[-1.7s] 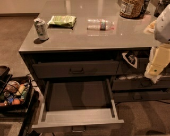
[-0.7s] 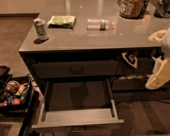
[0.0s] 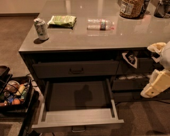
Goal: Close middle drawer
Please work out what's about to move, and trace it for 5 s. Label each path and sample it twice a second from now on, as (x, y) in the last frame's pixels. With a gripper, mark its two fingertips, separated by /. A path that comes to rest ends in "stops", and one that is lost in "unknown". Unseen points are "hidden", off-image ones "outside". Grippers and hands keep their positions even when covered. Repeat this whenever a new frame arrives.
robot gripper: (148, 48)/(142, 95) (140, 58)/(144, 104) (135, 65)/(143, 111) (131, 72)/(139, 116) (127, 79)/(136, 122) (121, 84)/(127, 120) (117, 87)/(122, 122) (114, 92)/(119, 126) (110, 98)/(115, 131) (110, 100)/(115, 133) (108, 101)/(113, 133)

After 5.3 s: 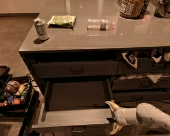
dark gray drawer with metal handle: (78, 106) (78, 106) (78, 106) (78, 106) (78, 106) (78, 104) (78, 102) (78, 100) (78, 98) (78, 97) (78, 96)
robot gripper: (106, 102)/(111, 134) (105, 103)/(109, 133) (103, 103)/(106, 132) (103, 103)/(105, 132) (103, 103)/(104, 131) (102, 101)/(103, 129) (100, 99)/(101, 125) (99, 98)/(101, 124) (98, 94)/(100, 119) (100, 93)/(101, 119) (101, 96)/(102, 120)

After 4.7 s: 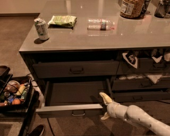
robot gripper: (100, 93)/(101, 118) (101, 97)/(102, 121) (101, 100)/(103, 123) (101, 104)/(103, 124) (101, 108)/(102, 120) (101, 111)/(101, 116) (101, 112)/(101, 114) (101, 111)/(101, 113) (101, 110)/(101, 112) (103, 109)/(103, 111) (102, 106)/(102, 108)

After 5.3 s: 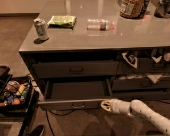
dark gray drawer with metal handle: (78, 92) (78, 89) (78, 88) (78, 86) (78, 86) (78, 85) (78, 85) (78, 83) (78, 82) stops
robot gripper: (101, 103)/(101, 105) (100, 98)/(100, 100) (100, 96)/(99, 98) (99, 95)/(99, 97) (100, 95)/(99, 97) (101, 95)/(100, 96) (102, 94)/(101, 96) (100, 92)/(100, 94) (100, 90)/(100, 91) (99, 89)/(99, 91) (99, 88)/(99, 90)

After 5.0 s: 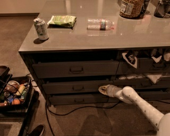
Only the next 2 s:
robot gripper: (99, 88)/(99, 90) (100, 89)/(100, 91) (105, 89)/(105, 91) (109, 98)/(108, 100) (112, 107)/(112, 109)

